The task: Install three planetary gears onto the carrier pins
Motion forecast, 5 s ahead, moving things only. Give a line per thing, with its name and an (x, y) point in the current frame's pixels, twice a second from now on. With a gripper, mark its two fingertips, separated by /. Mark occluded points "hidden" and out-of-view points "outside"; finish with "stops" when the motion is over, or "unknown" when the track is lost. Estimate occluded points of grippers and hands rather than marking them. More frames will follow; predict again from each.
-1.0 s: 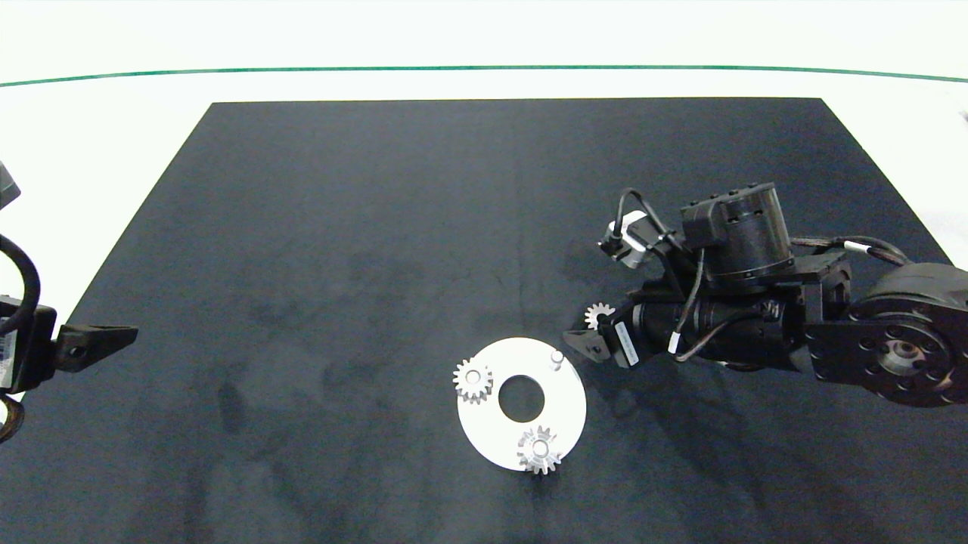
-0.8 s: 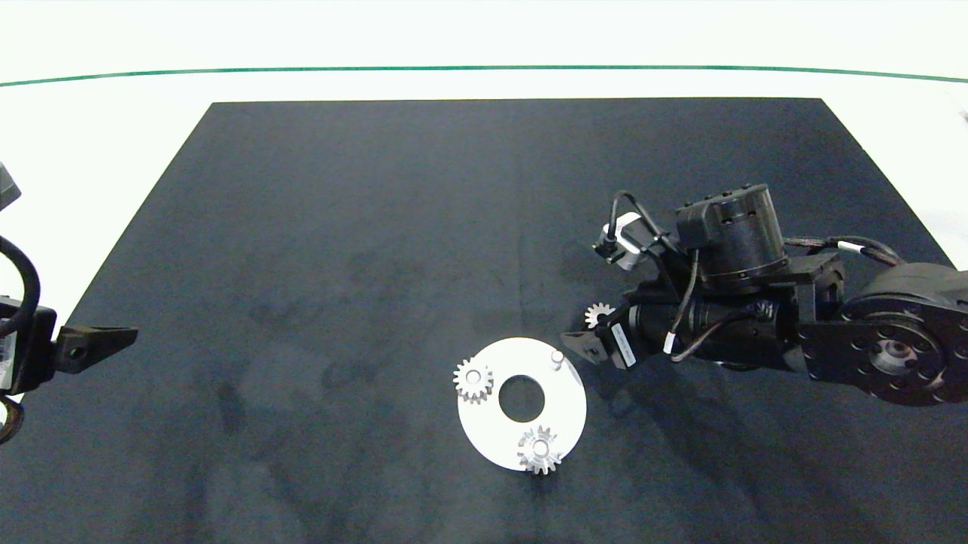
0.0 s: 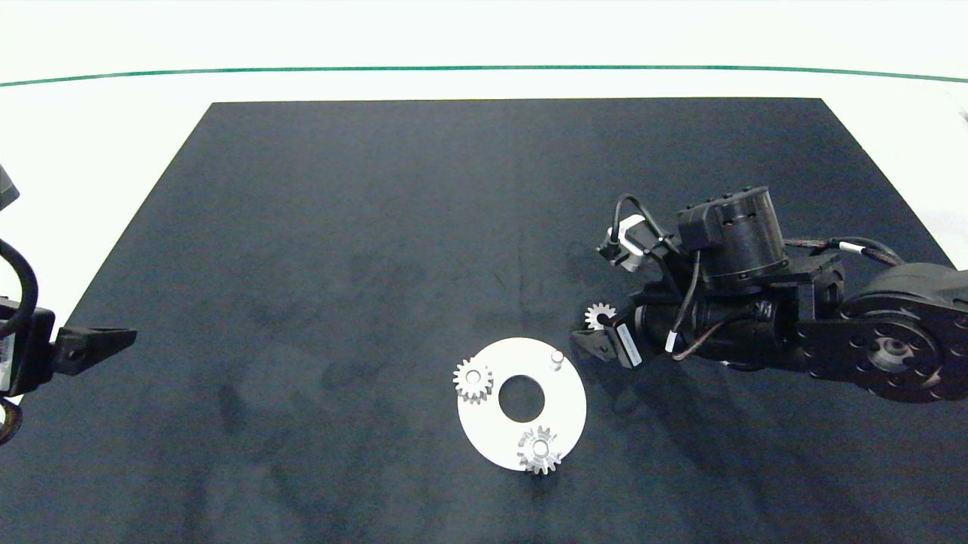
small silver gear: (600, 317) (601, 317) (604, 317) (607, 314) (610, 316) (623, 311) (621, 311) (601, 321) (588, 330) (575, 339) (566, 343)
robot's right gripper: (584, 328)/(637, 294) (589, 328)/(633, 299) (596, 325)/(631, 302) (600, 324)/(626, 307) (605, 324)/(621, 314) (617, 314)/(626, 308) (624, 309)/(633, 303) (589, 329)/(598, 322) (556, 343)/(564, 335) (563, 355)/(571, 347) (567, 345)/(576, 337)

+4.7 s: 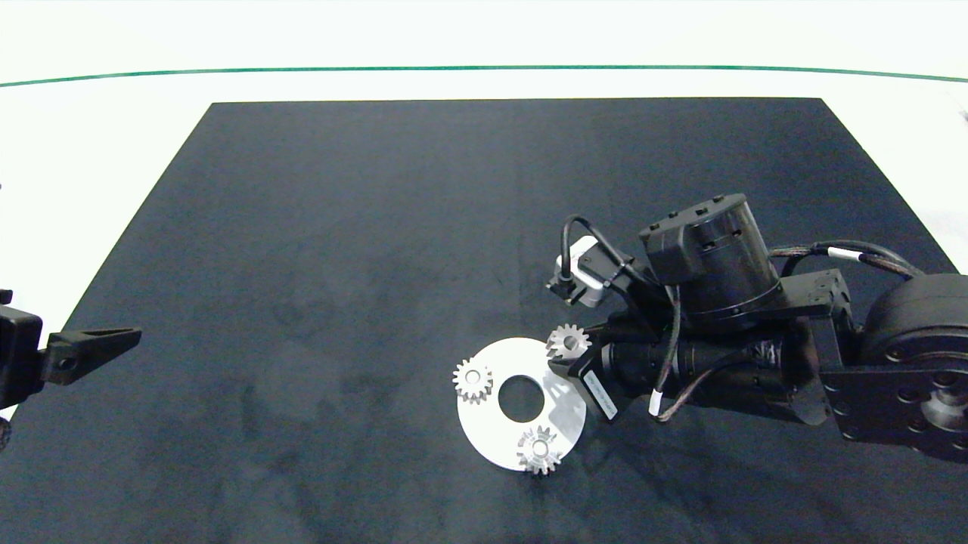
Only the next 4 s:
small silver gear: (569, 343) (563, 343) (560, 346) (558, 349) (557, 352) (557, 357) stops
robot's left gripper: outside/(130, 333) outside/(130, 334) outside/(129, 333) outside/(128, 333) outside/(127, 333) outside/(126, 334) outside/(125, 335) outside/(97, 360) outside
robot's right gripper: (567, 347)/(575, 339) (564, 345)/(572, 337) (560, 350)/(568, 342) (557, 355)/(565, 347) (558, 360)/(566, 352) (532, 385)/(591, 327) (539, 390)/(598, 331) (614, 383)/(682, 322) (830, 384)/(940, 339)

